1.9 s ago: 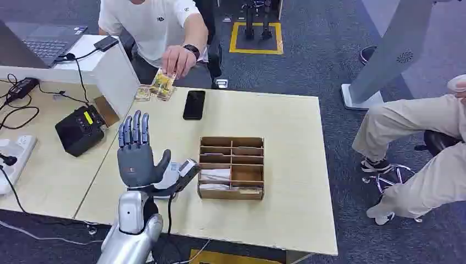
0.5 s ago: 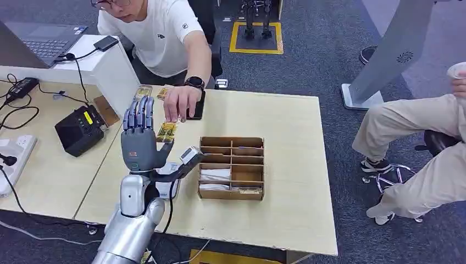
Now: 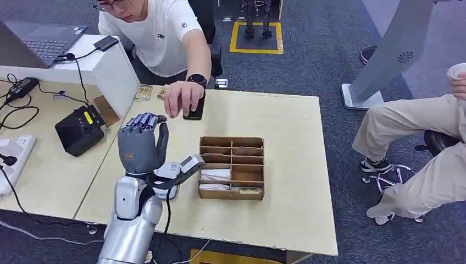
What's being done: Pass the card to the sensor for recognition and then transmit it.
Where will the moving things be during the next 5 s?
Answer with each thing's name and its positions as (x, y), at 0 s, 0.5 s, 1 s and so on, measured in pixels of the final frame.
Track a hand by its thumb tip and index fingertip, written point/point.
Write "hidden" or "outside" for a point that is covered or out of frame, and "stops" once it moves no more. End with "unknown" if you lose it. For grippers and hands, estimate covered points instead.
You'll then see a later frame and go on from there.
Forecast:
yellow picture card: (157, 122) (149, 123) (149, 134) (152, 155) (155, 172) (160, 178) (162, 179) (154, 156) (145, 138) (151, 115) (153, 104)
yellow picture card: (165, 93) (165, 93) (172, 105) (212, 155) (222, 189) (219, 190) stops
gray robot hand: (164, 123)/(165, 118) (154, 125)/(155, 119) (147, 136)/(148, 131) (151, 157)/(151, 152) (156, 173)/(153, 168) (164, 182)/(162, 177) (164, 180)/(163, 174) (153, 158)/(150, 153) (143, 140)/(140, 134) (151, 132)/(129, 115) (171, 149)/(137, 114)
human hand with wristwatch on the left: (165, 109)/(173, 117) (161, 95)/(159, 100) (174, 100)/(169, 108) (217, 149)/(214, 156) (221, 185)/(219, 193) (218, 186)/(216, 196) (213, 182)/(213, 198) (190, 143)/(198, 161) (164, 125)/(167, 138) (156, 104)/(158, 115) (154, 88)/(156, 101)
human hand on the right: (457, 75)/(450, 83) (444, 98)/(439, 105) (431, 123)/(430, 130) (423, 136)/(424, 142) (417, 144)/(420, 149) (419, 143)/(420, 149) (425, 127)/(428, 133) (441, 94)/(439, 100) (448, 75)/(445, 82) (458, 75)/(455, 83) outside

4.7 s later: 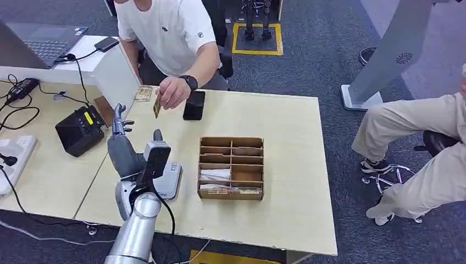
yellow picture card: (157, 104) (150, 104) (143, 103) (141, 100) (141, 97) stops
gray robot hand: (157, 131)/(124, 106) (180, 161)/(145, 119) (204, 192)/(167, 132) (223, 215)/(204, 159) (238, 231)/(237, 184) (236, 226)/(240, 185) (236, 215)/(239, 189) (237, 211)/(237, 171) (236, 202)/(231, 163) (228, 198)/(224, 160) (226, 199)/(222, 161)
human hand with wristwatch on the left: (159, 91)/(162, 104) (151, 87)/(152, 99) (144, 82)/(143, 94) (139, 87)/(139, 98) (146, 97)/(148, 106) (190, 115)/(197, 120) (203, 134)/(212, 139) (205, 139)/(215, 143) stops
human hand on the right: (464, 77)/(462, 86) outside outside outside outside outside (458, 89)/(454, 95) (450, 87)/(447, 94) (445, 87)/(442, 92) (441, 90)/(438, 95) (438, 93)/(436, 98)

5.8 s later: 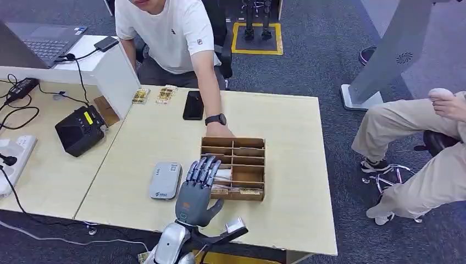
gray robot hand: (221, 201)/(220, 161) (217, 195)/(218, 174) (222, 195)/(225, 186) (233, 206)/(238, 186) (232, 216)/(238, 178) (228, 213)/(231, 175) (219, 205)/(218, 167) (209, 197)/(204, 158) (213, 201)/(212, 163) (220, 207)/(222, 171) (218, 205)/(220, 181)
human hand on the right: (435, 98)/(432, 103) (434, 98)/(432, 102) (433, 98)/(430, 102) (432, 97)/(429, 101) (433, 98)/(431, 102) (432, 99)/(430, 103) (429, 101)/(427, 106) (426, 103)/(424, 108) stops

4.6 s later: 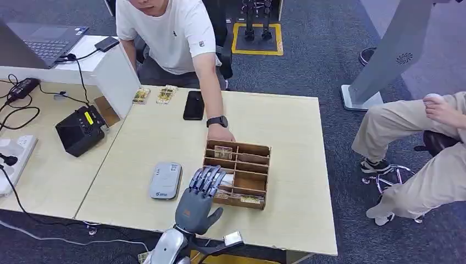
yellow picture card: (217, 194) (217, 194) hidden hidden hidden hidden hidden hidden hidden (205, 190) (197, 176)
brown wooden organizer: (235, 174) (235, 174) (236, 180) (235, 183) (234, 186) (233, 188) (231, 189) (229, 190) (228, 187) stops
gray robot hand: (221, 209)/(224, 173) (217, 204)/(219, 183) (223, 201)/(227, 193) (224, 202)/(228, 196) (224, 204)/(227, 197) (223, 206)/(225, 198) (220, 206)/(222, 199) (216, 206)/(218, 199) (211, 200)/(212, 193) (206, 192)/(205, 186) (197, 177)/(194, 171)
human hand with wristwatch on the left: (208, 143)/(218, 147) (208, 143)/(218, 147) (209, 145)/(216, 149) (209, 146)/(214, 151) (209, 146)/(213, 153) (209, 147)/(212, 154) (209, 147)/(212, 154) (209, 147)/(212, 154) (208, 145)/(213, 151) (206, 140)/(212, 146) (199, 121)/(203, 130)
human hand on the right: (427, 101)/(424, 106) (424, 101)/(422, 106) (425, 100)/(422, 105) (426, 100)/(423, 105) (426, 99)/(423, 104) (427, 99)/(424, 104) (428, 98)/(425, 103) (429, 97)/(426, 102) (436, 88)/(432, 94) (443, 79)/(438, 84) (444, 61)/(440, 68)

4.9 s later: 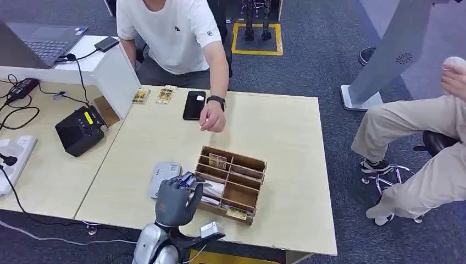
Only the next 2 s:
yellow picture card: (199, 184) (189, 143) (183, 118) (169, 104) (150, 96)
gray robot hand: (200, 185)/(197, 179) (185, 144)/(183, 137) (183, 121)/(180, 115) (180, 118)/(163, 104) (176, 129)/(135, 100)
human hand with wristwatch on the left: (201, 123)/(202, 130) (193, 110)/(207, 131) (190, 109)/(192, 120) (176, 100)/(172, 108) (156, 88)/(150, 95)
human hand on the right: (446, 66)/(442, 73) (436, 41)/(432, 47) (430, 37)/(427, 44) outside outside

